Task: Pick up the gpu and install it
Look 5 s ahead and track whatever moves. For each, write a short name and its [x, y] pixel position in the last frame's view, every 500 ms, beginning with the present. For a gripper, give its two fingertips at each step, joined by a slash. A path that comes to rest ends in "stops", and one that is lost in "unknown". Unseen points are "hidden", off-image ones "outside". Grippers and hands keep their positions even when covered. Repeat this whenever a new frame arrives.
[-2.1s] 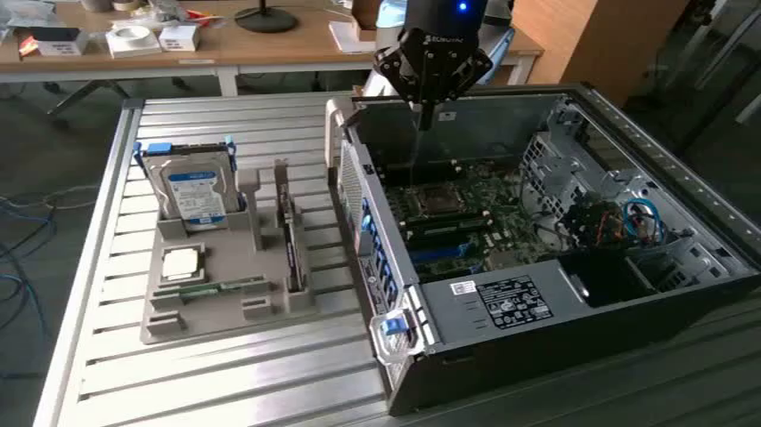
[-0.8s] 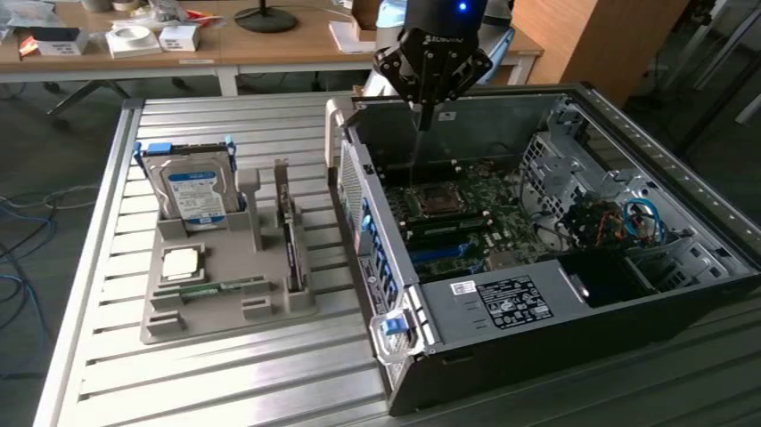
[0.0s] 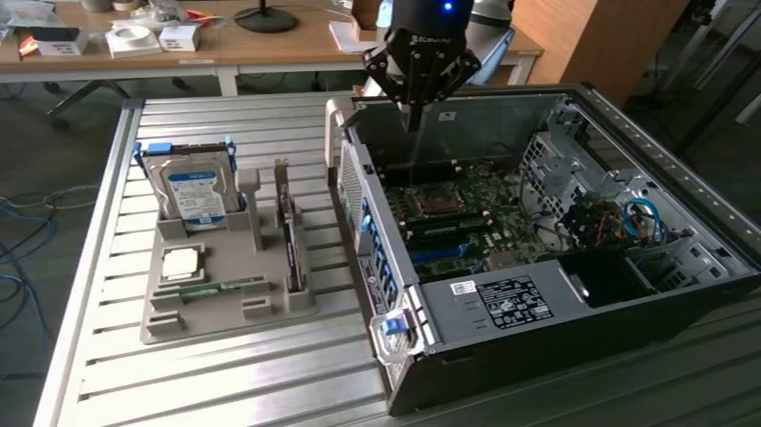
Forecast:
gripper: [410, 123]/[409, 123] [400, 124]/[399, 124] [385, 125]/[384, 125] [374, 127]/[373, 127] [362, 128]/[362, 128] [348, 129]/[348, 129] [332, 131]/[331, 131] [315, 132]/[315, 132] [301, 134]/[300, 134] [289, 135]/[289, 135] [288, 135]/[287, 135]

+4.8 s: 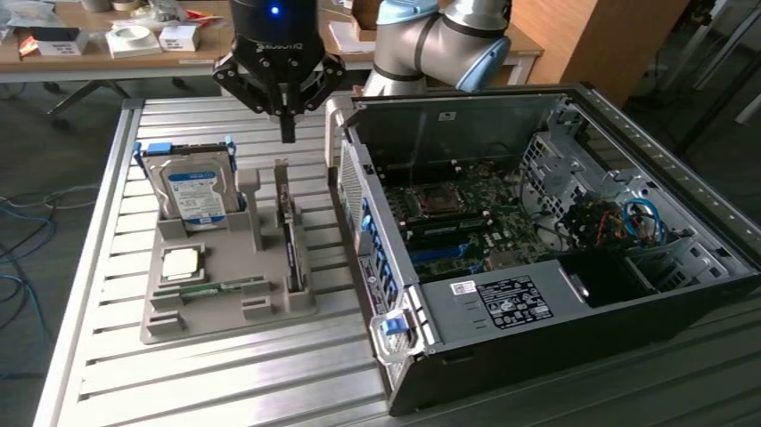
gripper: [288, 135]/[287, 135] [288, 135]/[287, 135] [288, 138]/[287, 138] [287, 139]/[287, 139] [287, 139]/[287, 139] [287, 140]/[287, 140] [287, 141]/[286, 141] [284, 143]/[284, 143] [280, 146]/[279, 146] [280, 148]/[279, 148] [280, 152]/[280, 152]

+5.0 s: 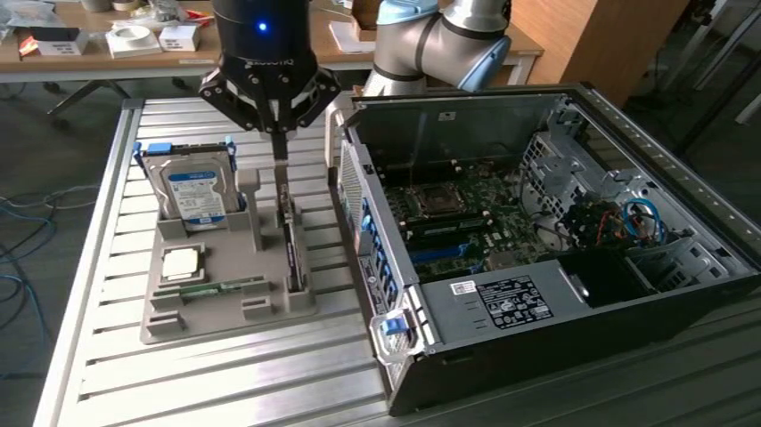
gripper: [280, 152]/[280, 152] [281, 154]/[280, 154] [281, 155]/[280, 155] [281, 155]/[280, 155] [281, 155]/[280, 155] [281, 155]/[280, 155] [288, 155]/[274, 156] [296, 154]/[266, 156] [296, 156]/[266, 158] [296, 162]/[267, 164] [297, 168]/[268, 170]

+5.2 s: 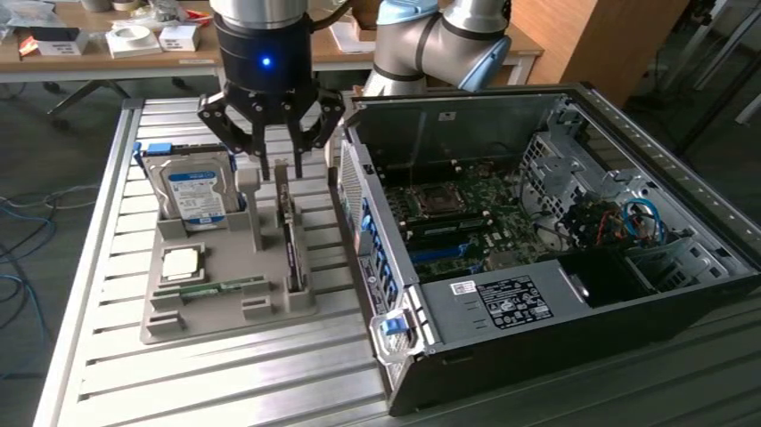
gripper: [297, 171]/[268, 173] [297, 174]/[268, 176] [297, 175]/[269, 177] [297, 179]/[269, 181] [298, 182]/[270, 184] [298, 185]/[270, 187] [298, 186]/[270, 188] [298, 189]/[271, 191] stops

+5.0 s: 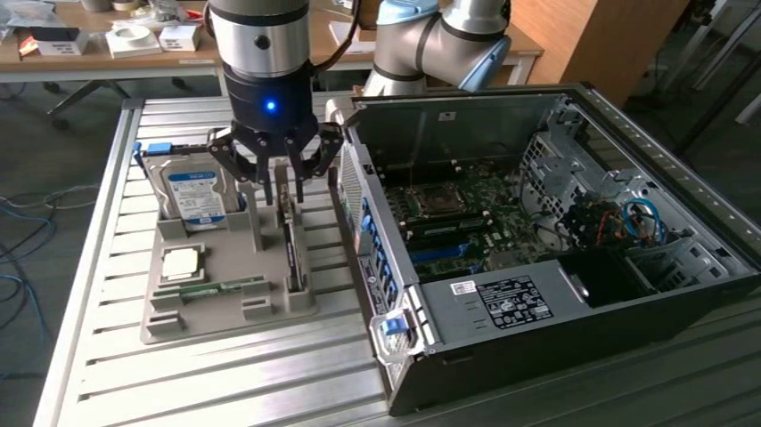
gripper: [299, 194]/[271, 197] [299, 198]/[272, 200] [299, 199]/[272, 201] [299, 200]/[272, 203] [299, 201]/[272, 203] [299, 203]/[273, 205] [299, 206]/[273, 208] [300, 208]/[273, 210] [300, 211]/[274, 213] stops

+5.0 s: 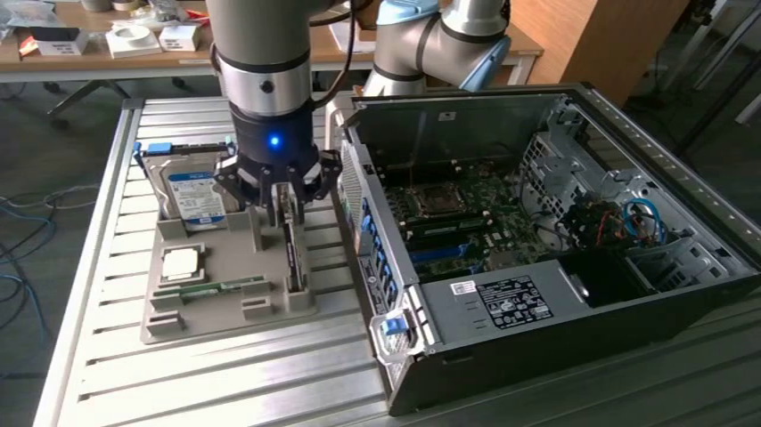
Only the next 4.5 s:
gripper: [300, 215]/[274, 217] [300, 219]/[275, 221] [301, 223]/[276, 226] [301, 224]/[276, 227] [301, 228]/[276, 230] [301, 232]/[277, 234] [302, 234]/[277, 237] stops

